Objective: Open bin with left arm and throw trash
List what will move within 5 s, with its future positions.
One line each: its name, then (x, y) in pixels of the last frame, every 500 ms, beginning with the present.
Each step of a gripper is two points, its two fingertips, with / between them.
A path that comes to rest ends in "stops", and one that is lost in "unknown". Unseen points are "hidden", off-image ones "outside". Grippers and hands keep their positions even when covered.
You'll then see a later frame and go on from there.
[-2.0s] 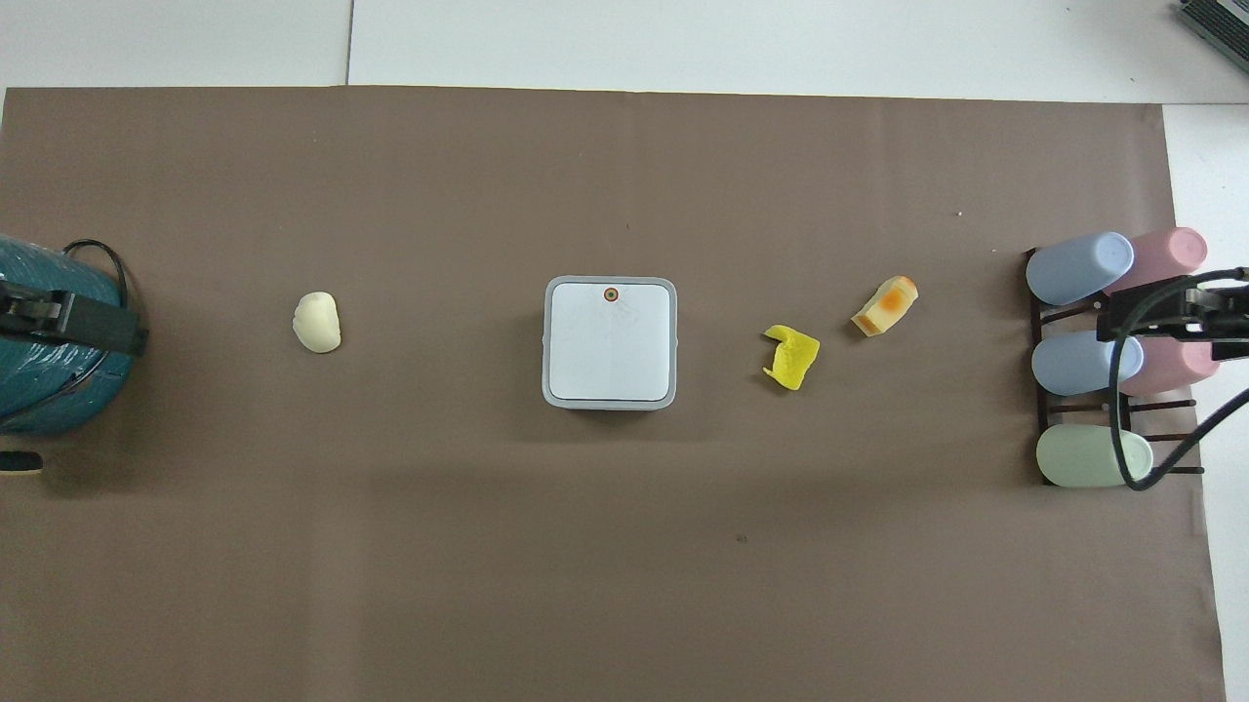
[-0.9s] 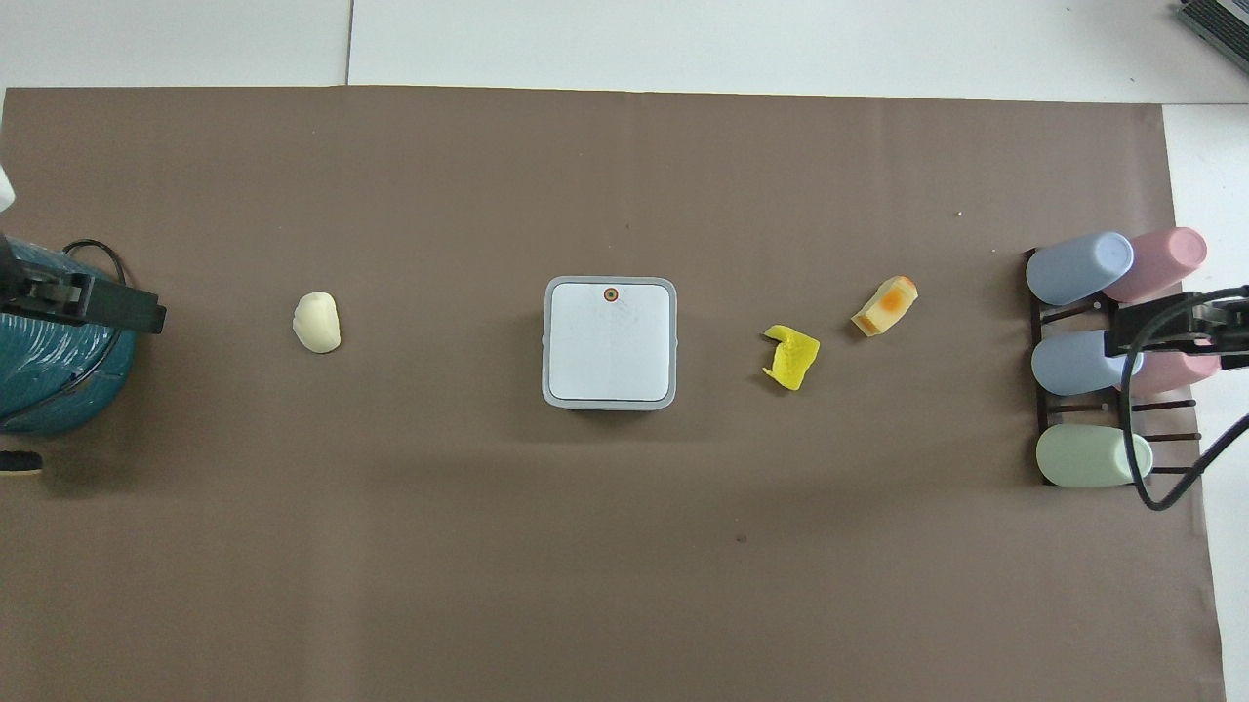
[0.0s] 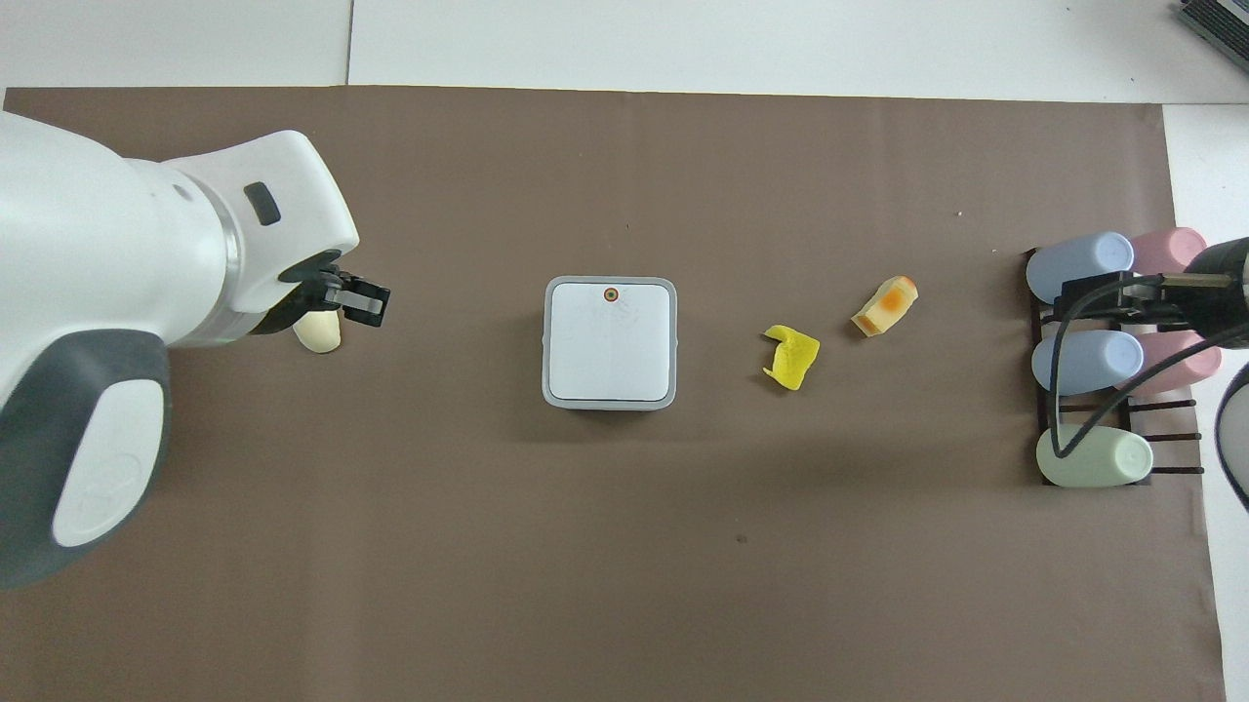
white bin lid: (609, 341) (609, 341) (609, 341) (609, 341) (609, 355) (609, 379) stops
yellow-orange bread piece: (884, 306) (884, 306) (884, 306) (884, 306) (886, 304) (789, 267) (650, 267) (621, 308) (596, 338) (602, 354) (603, 355)
robot's left gripper: (422, 282)/(420, 281) (552, 278)/(551, 278) (608, 299)/(607, 298) (621, 306)/(620, 306) (576, 322)/(574, 321) (475, 325)/(474, 325) (415, 307)/(375, 305) (384, 301)/(304, 302) (355, 296)/(283, 292) (354, 312)/(287, 307) (333, 314)/(312, 310)
robot's right gripper: (1119, 303)/(1027, 294) (959, 269)/(887, 255) (936, 299)/(868, 283) (925, 311)/(861, 292) (897, 302)/(882, 297) (816, 262)/(811, 259) (645, 267)/(642, 262) (624, 315)/(618, 307) (637, 347)/(592, 291) (654, 334)/(602, 272) (822, 258)/(751, 220)

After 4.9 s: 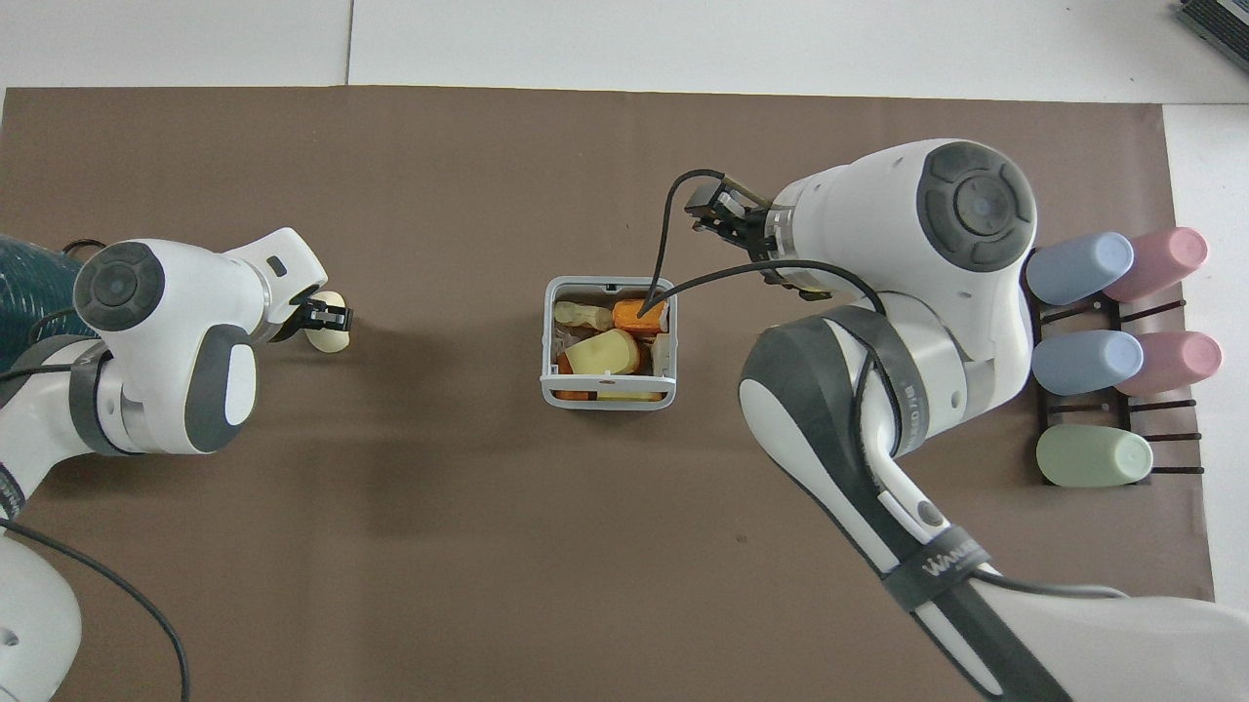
cream oval food piece: (326, 322) (348, 299) (431, 282) (552, 301) (617, 324) (612, 320) (599, 314) stops
crumpled yellow scrap: hidden (790, 357) (790, 357) (789, 357) (791, 358) (775, 324) (690, 316) (607, 341) (610, 349) stops
robot's left gripper: (341, 316)/(304, 310) (332, 298)/(322, 296) (430, 271)/(422, 269) (554, 289)/(546, 286) (636, 334)/(608, 325) (588, 316)/(514, 296) (449, 311)/(364, 292) (327, 341)/(228, 323) (281, 359)/(178, 343) (182, 343)/(72, 336) (80, 335)/outside
robot's right gripper: (772, 270)/(707, 222) (876, 272)/(802, 265) (846, 326)/(779, 331) (818, 347)/(754, 348) (805, 354)/(780, 352) (792, 312)/(788, 312) (695, 291)/(692, 289) (615, 329)/(612, 327) (629, 345)/(601, 324) (647, 352)/(587, 305) (764, 264)/(694, 225)

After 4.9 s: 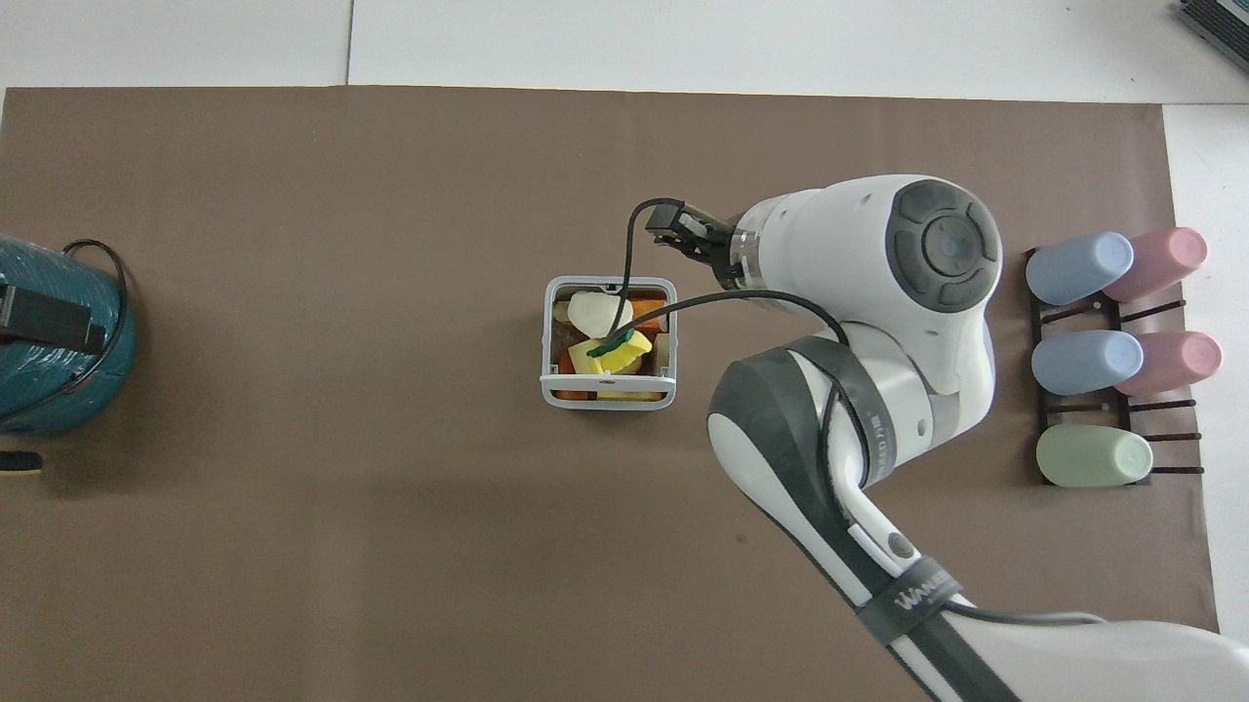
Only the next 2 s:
robot's left gripper: (88, 339)/outside (62, 333)/outside (65, 336)/outside (96, 337)/outside (96, 337)/outside
robot's right gripper: (734, 278)/(665, 236) (925, 237)/(843, 209) (1083, 281)/(982, 257) outside/(1143, 307) (1240, 338)/(1120, 320)

